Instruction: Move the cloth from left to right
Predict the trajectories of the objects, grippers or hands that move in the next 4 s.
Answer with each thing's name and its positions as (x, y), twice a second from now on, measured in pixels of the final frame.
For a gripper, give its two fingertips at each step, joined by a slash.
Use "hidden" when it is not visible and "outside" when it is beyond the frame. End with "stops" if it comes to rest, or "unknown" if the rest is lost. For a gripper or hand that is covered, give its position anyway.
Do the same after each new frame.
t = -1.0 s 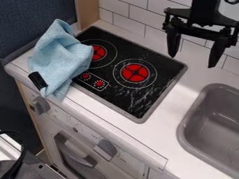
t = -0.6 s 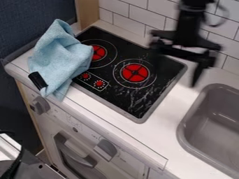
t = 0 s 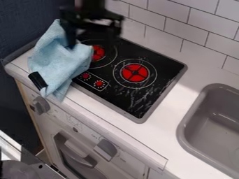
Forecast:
light blue cloth: (59, 60) (59, 65) (59, 68) (97, 71) (137, 75) (168, 86) (167, 77) (167, 80) (167, 81)
black robot gripper: (71, 49)/(109, 57) (41, 52)/(71, 56) (43, 70)/(70, 69) (83, 72)/(111, 71) (124, 75)/(152, 75) (152, 82)/(183, 84) (152, 53)/(186, 57) (118, 46)/(158, 52) (78, 47)/(115, 43)

